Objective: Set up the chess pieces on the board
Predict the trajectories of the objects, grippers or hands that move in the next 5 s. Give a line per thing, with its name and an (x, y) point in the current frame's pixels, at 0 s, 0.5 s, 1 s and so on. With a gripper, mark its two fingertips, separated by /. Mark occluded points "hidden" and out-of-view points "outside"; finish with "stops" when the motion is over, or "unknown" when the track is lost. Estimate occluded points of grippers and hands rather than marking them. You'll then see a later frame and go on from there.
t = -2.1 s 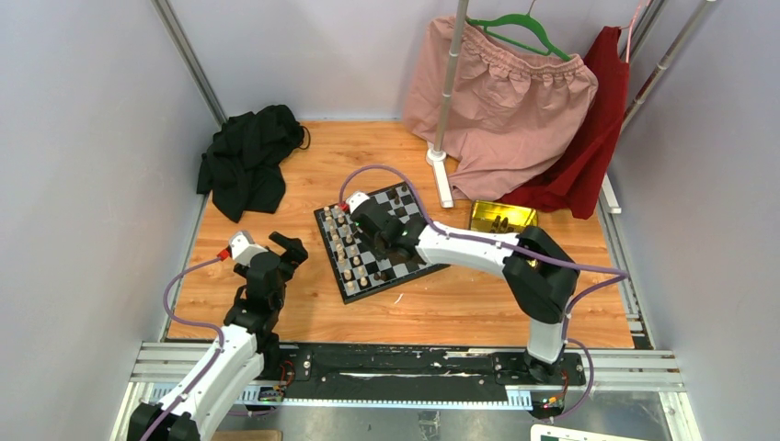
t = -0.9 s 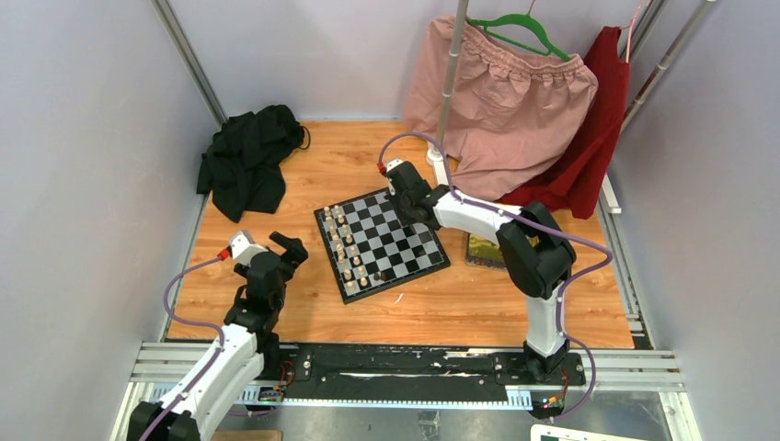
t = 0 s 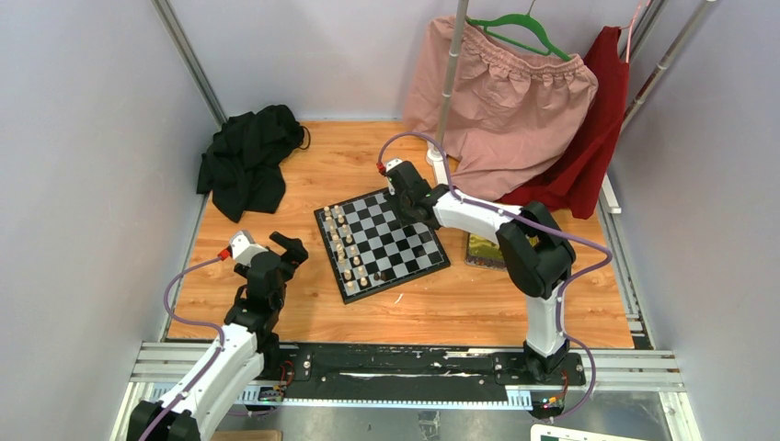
robot's right gripper: (400, 217)/(408, 213) (388, 225)/(397, 218) (392, 282)/(399, 269) (385, 290)/(390, 277) (380, 285)/(384, 277) (381, 280)/(382, 277) (380, 280)/(382, 276) (379, 282)/(382, 276) (378, 279)/(379, 276) (389, 265)/(390, 262) (404, 238)/(406, 236)

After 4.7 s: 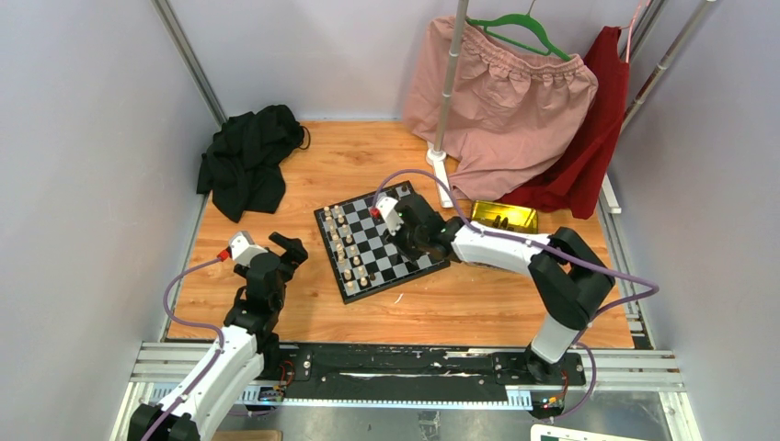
robot's right gripper: (399, 252)/(401, 249) (403, 235)/(406, 232) (408, 231)/(410, 229) (406, 232)/(412, 227) (405, 225)/(414, 218) (377, 267)/(383, 254) (376, 283)/(381, 270) (372, 283)/(377, 270) stops

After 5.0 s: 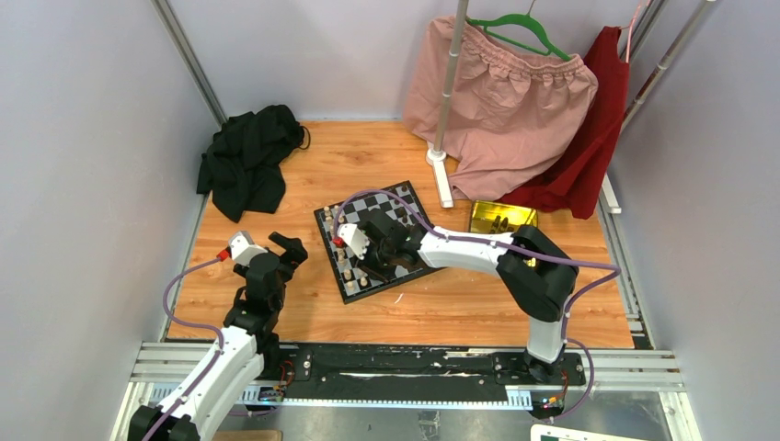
robot's right gripper: (371, 278)/(374, 272) (373, 274)/(374, 271) (390, 250)/(392, 248) (409, 238)/(412, 236) (415, 241)/(417, 239) (414, 241)/(418, 238) (413, 238)/(421, 232) (459, 204)/(470, 202) (497, 211)/(507, 213) (495, 215)/(505, 217) (498, 216)/(499, 216)

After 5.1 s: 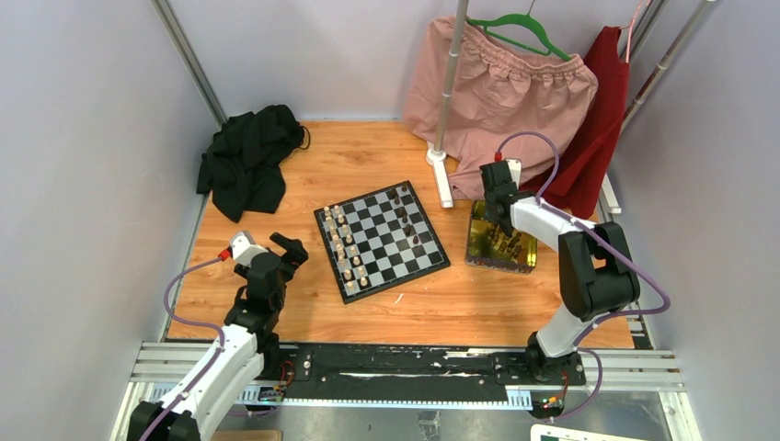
robot's right gripper: (498, 216)/(499, 216) (501, 205)/(501, 206) (477, 196)/(478, 196) (434, 203)/(435, 203) (422, 216)/(423, 216) (418, 215)/(419, 214) (418, 216)/(418, 216) (416, 213)/(416, 212) (412, 212)/(418, 209) (412, 211)/(422, 206) (413, 199)/(425, 194)

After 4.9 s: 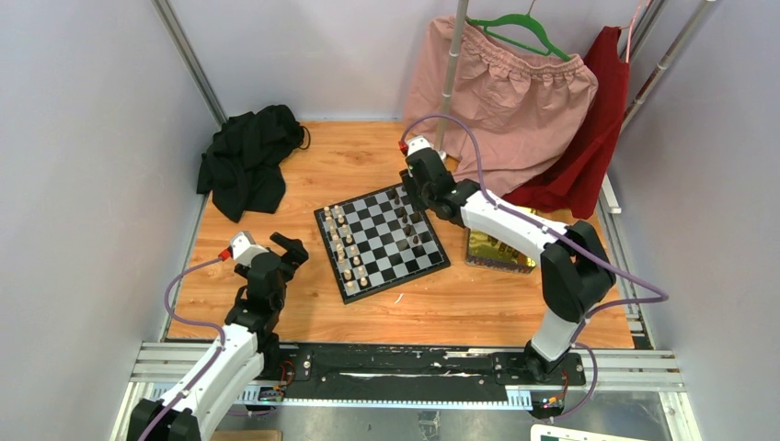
robot's right gripper: (414, 197)/(425, 192) (412, 212)/(423, 207) (413, 216)/(420, 212) (416, 212)/(417, 211) (418, 215)/(420, 214) (422, 219)/(424, 219) (422, 220)/(424, 220) (417, 223)/(427, 219) (419, 211)/(430, 207) (469, 206)/(480, 206) (496, 218)/(507, 219)

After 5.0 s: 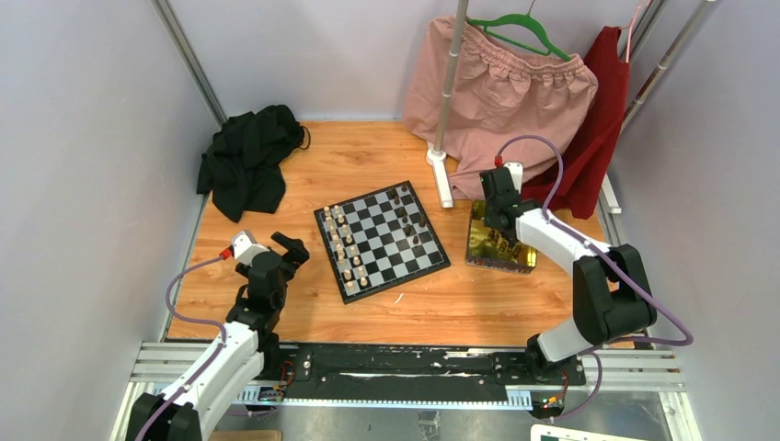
robot's right gripper: (496, 218)/(507, 219) (502, 218)/(512, 220) (503, 220)/(511, 222) (506, 219)/(507, 219) (504, 211)/(505, 211) (500, 215)/(501, 215) (494, 213)/(495, 213) (493, 209)/(494, 209) (484, 206)/(485, 206) (449, 188)/(450, 187) (424, 195)/(425, 195)

